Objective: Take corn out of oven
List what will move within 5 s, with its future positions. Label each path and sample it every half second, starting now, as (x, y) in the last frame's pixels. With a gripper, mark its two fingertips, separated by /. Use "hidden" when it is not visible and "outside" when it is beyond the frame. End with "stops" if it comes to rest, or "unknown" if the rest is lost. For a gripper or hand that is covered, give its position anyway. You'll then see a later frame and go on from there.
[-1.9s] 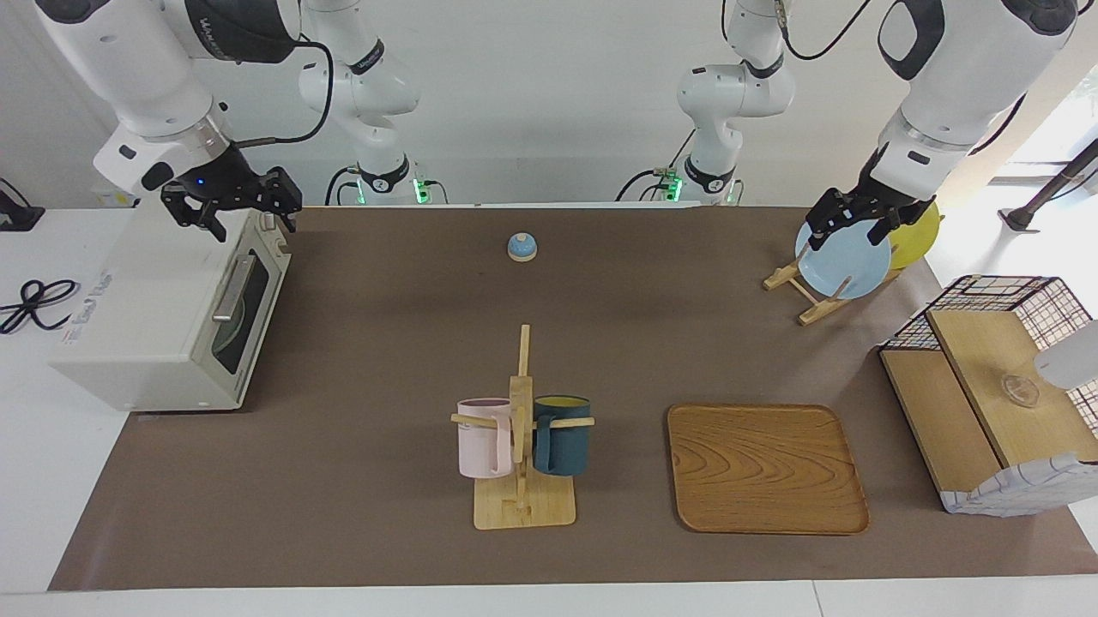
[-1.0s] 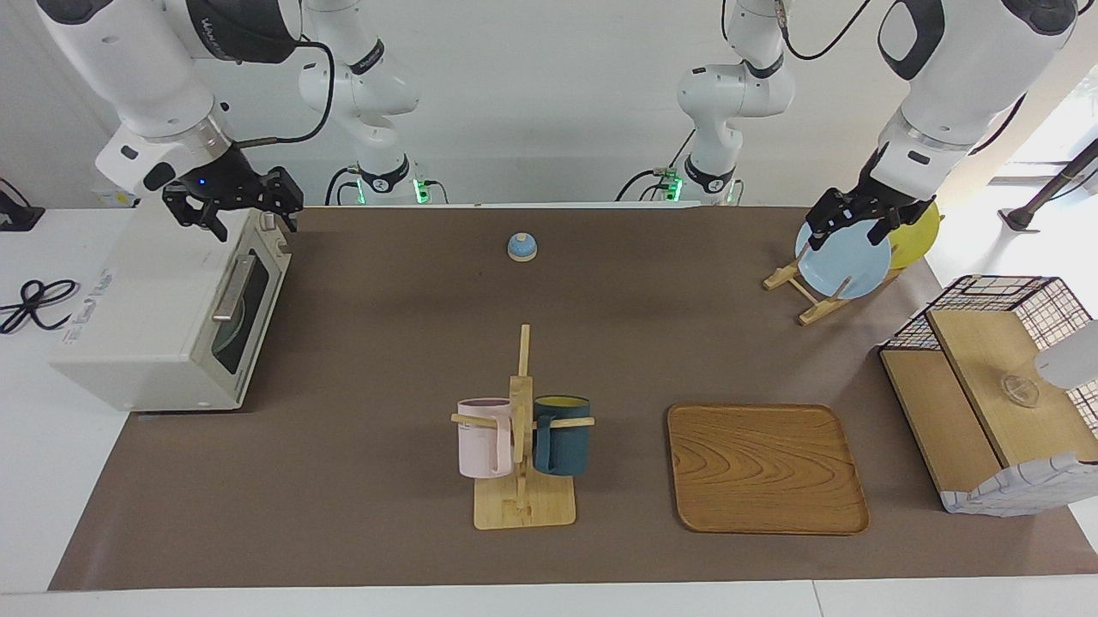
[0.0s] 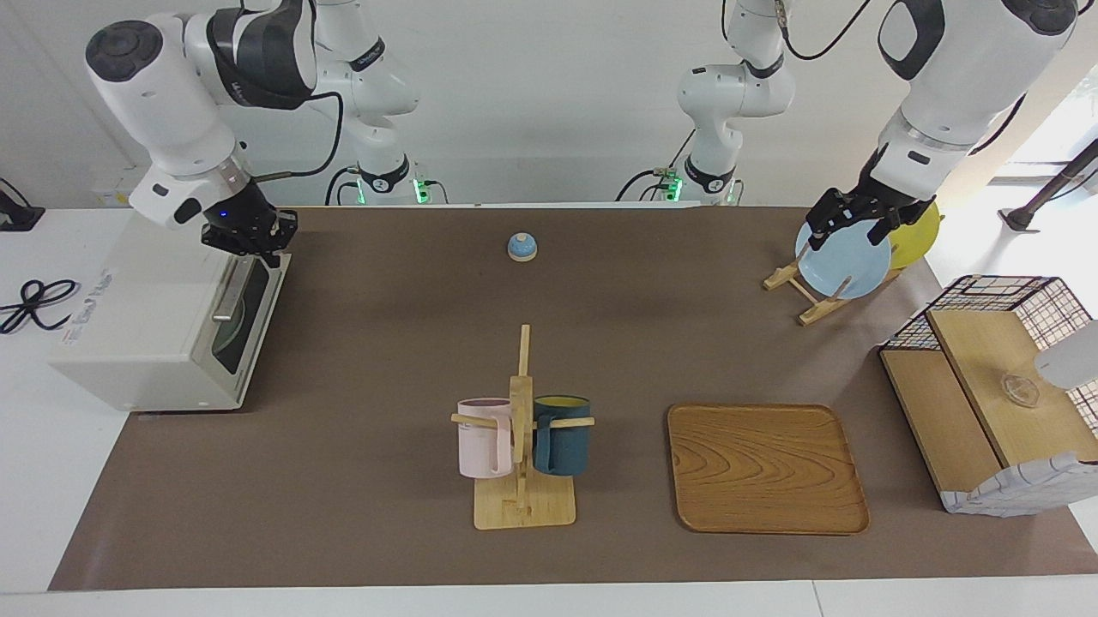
toaster oven door: (245, 312) (245, 312) (245, 312) (247, 312) (266, 316) (287, 326) (297, 335) stops
robot's right gripper: (273, 263)/(274, 263) (241, 279)/(241, 279) (225, 286)/(226, 286) (229, 289)/(230, 289) (280, 302)/(280, 302) (324, 327)/(324, 327) (344, 346)/(345, 345) (347, 353)/(348, 353) (336, 339)/(356, 337) (296, 324)/(317, 325) (287, 324)/(308, 323)

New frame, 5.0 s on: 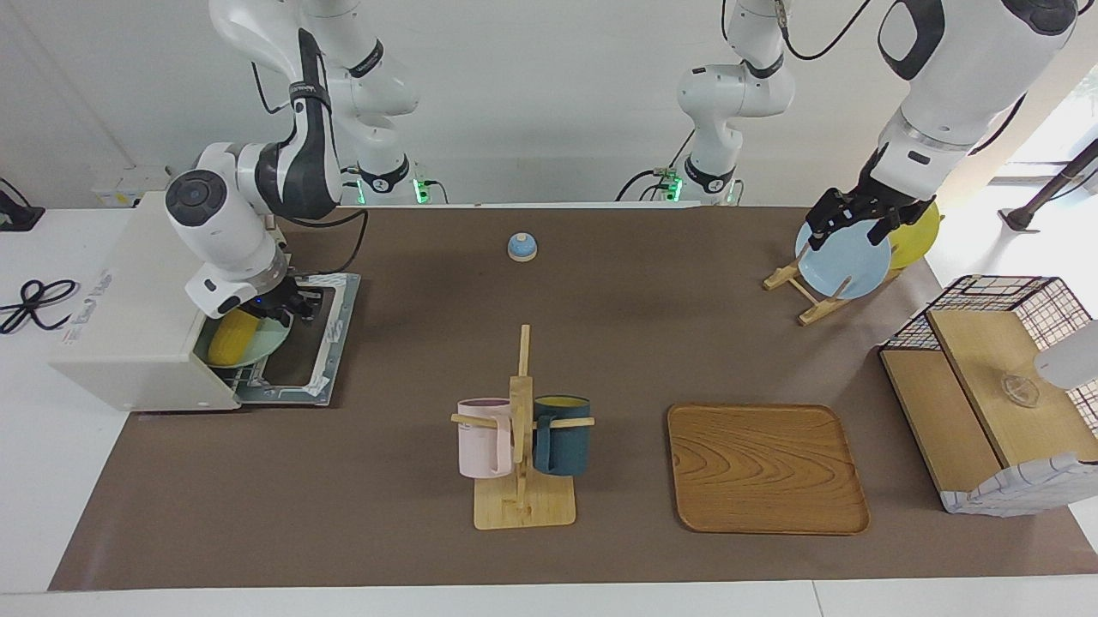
pale green plate: (242, 326) (242, 330) (292, 337) (387, 317) (464, 305) (510, 320) (513, 329) stops
yellow corn cob: (235, 322) (238, 328) (285, 335) (378, 316) (457, 305) (503, 318) (511, 326) stops
robot's left gripper: (818, 246)/(873, 240) (818, 246)/(873, 240) (818, 246)/(873, 240) (818, 246)/(873, 240) (818, 246)/(873, 240) (818, 246)/(873, 240) (818, 246)/(873, 240) (808, 244)/(862, 239) (670, 253)/(723, 250) (547, 289)/(594, 289) (497, 329)/(543, 330)
robot's right gripper: (287, 324)/(308, 323) (286, 328)/(298, 328) (327, 324)/(328, 324) (438, 302)/(439, 302) (539, 297)/(540, 298) (553, 321)/(554, 321) (550, 336)/(565, 339) (457, 326)/(460, 327) (370, 347)/(370, 347) (366, 346)/(366, 346) (353, 346)/(353, 346)

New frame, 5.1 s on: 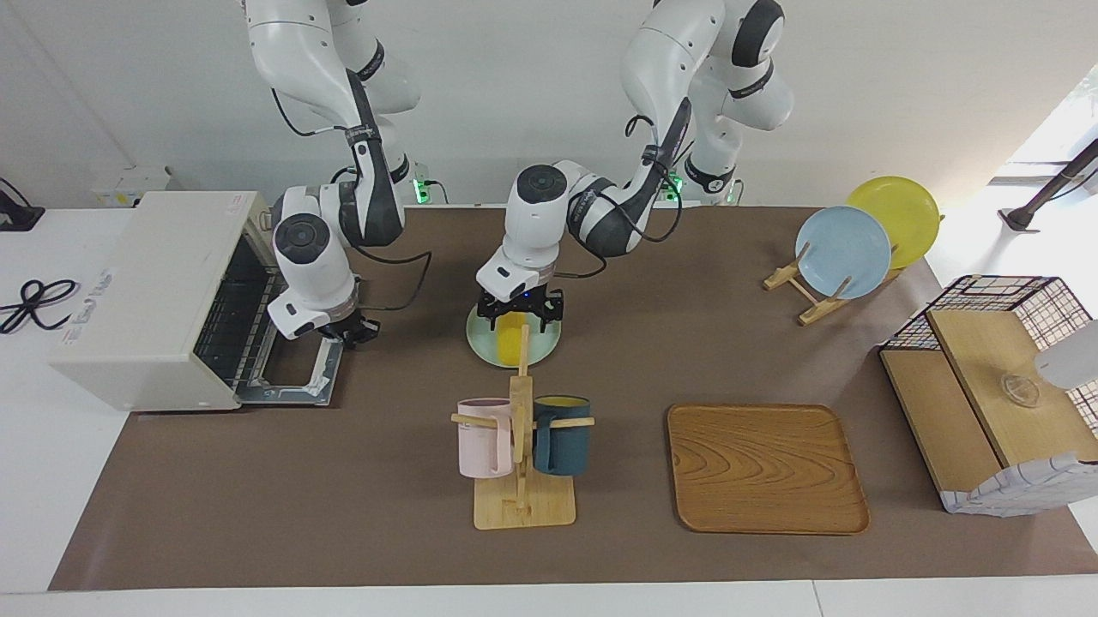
toaster oven door: (300, 339) (300, 339) (287, 331) (261, 314) (246, 312) stops
yellow corn cob: (511, 326) (511, 326) (512, 327) (516, 329) (612, 340) (718, 368) (745, 431) (762, 474) stops
robot's left gripper: (493, 330)/(539, 332) (490, 331)/(535, 334) (491, 329)/(531, 331) (502, 336)/(528, 337) (589, 338)/(618, 336) (713, 375)/(742, 372) (746, 449)/(775, 444) (747, 482)/(775, 478) (747, 480)/(790, 477) (772, 452)/(825, 448) (822, 362)/(879, 355)
robot's right gripper: (350, 346)/(351, 346) (348, 346)/(348, 346) (327, 322)/(327, 322) (264, 296)/(265, 296) (245, 279)/(246, 279) (243, 248)/(252, 247) (260, 239)/(275, 237) (253, 242)/(291, 236) (242, 247)/(306, 237) (243, 237)/(306, 229) (237, 238)/(301, 230)

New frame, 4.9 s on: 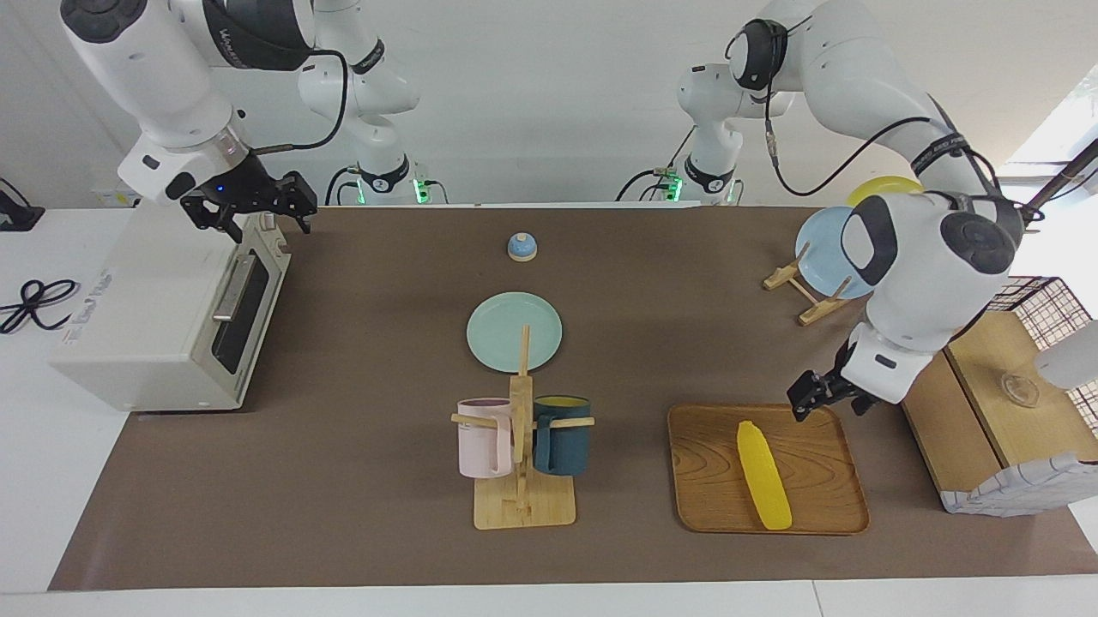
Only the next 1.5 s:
robot's left gripper: (816, 385)/(873, 378) (828, 288)/(885, 281) (810, 239)/(864, 234) (806, 246)/(861, 242)

